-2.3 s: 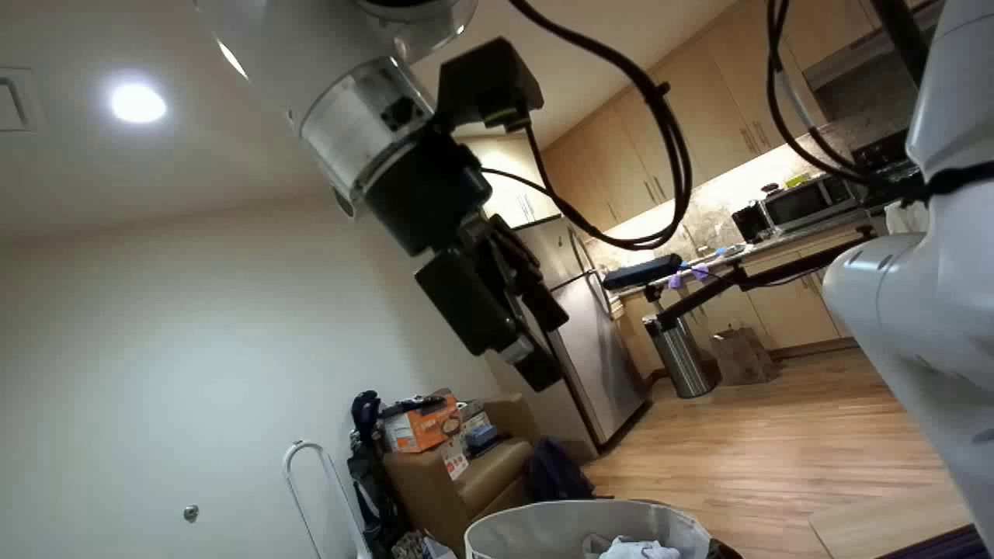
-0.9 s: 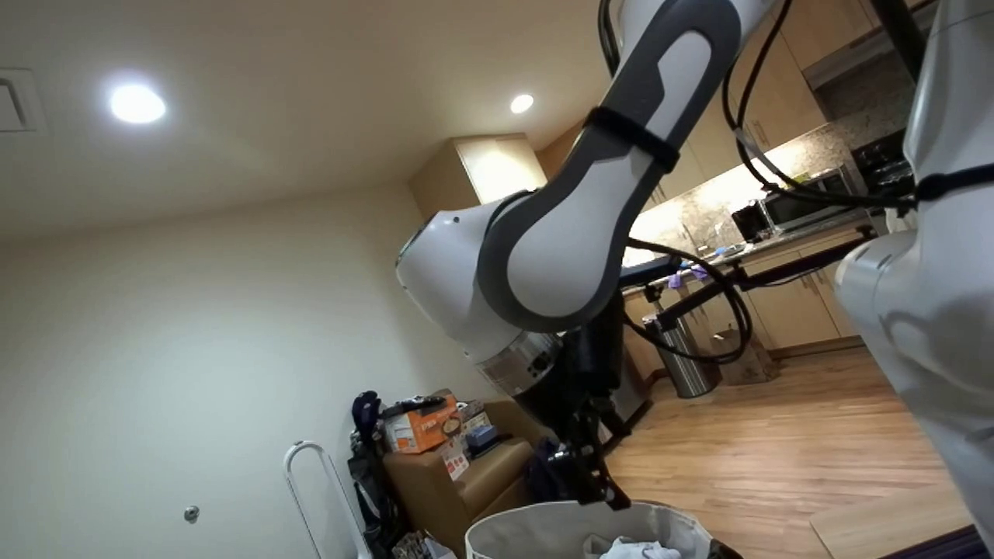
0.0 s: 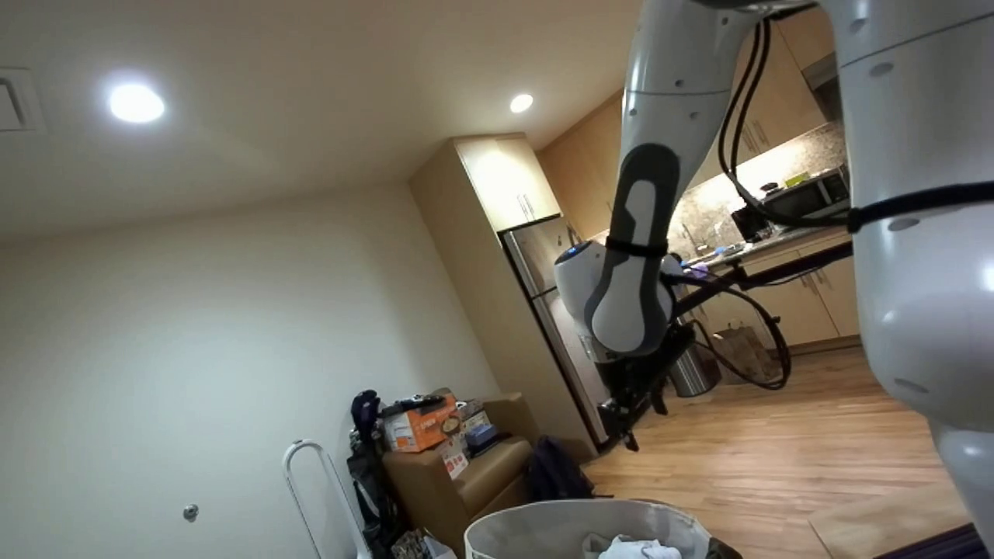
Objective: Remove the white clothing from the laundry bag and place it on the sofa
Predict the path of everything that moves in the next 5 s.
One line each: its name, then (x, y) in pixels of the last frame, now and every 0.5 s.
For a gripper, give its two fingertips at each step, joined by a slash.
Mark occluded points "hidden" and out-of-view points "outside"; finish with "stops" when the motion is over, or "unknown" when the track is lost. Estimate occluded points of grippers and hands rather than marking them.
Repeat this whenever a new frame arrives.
white clothing: (640, 553) (640, 553) (640, 553) (640, 553) (640, 553) hidden hidden hidden hidden (578, 549) (543, 536)
gripper: (660, 415)/(634, 448) (677, 428)/(649, 459) (647, 456)/(630, 487) (645, 466)/(635, 499) (639, 497)/(628, 528) (651, 557)/outside outside outside outside (572, 548)/(569, 551) (544, 525)/(542, 528)

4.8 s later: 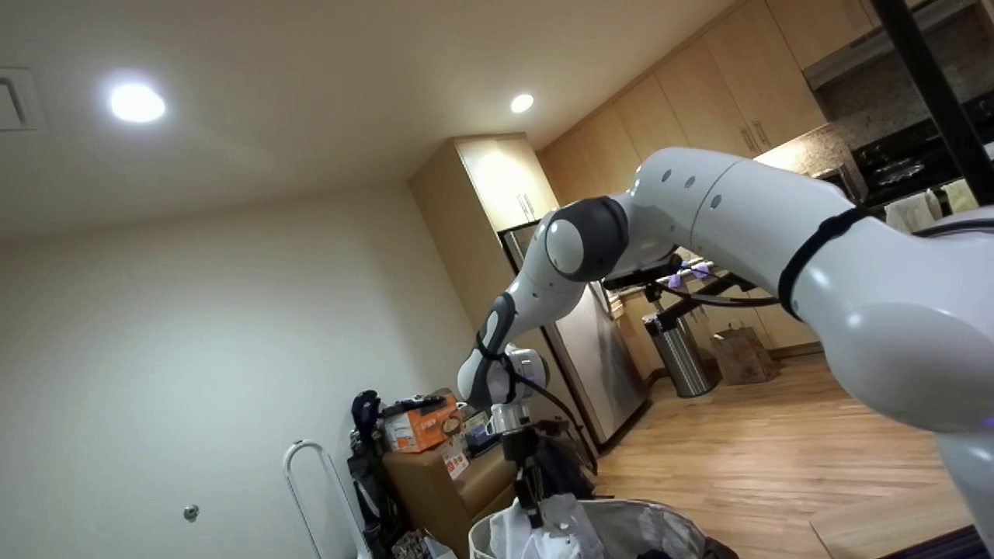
white clothing: (547, 537) (534, 533) (486, 508) (449, 512) hidden hidden hidden hidden hidden hidden hidden
gripper: (541, 524)/(539, 527) (529, 513)/(527, 516) (449, 470)/(449, 475) (402, 455)/(403, 459) (331, 548)/(332, 554) outside outside outside outside outside outside

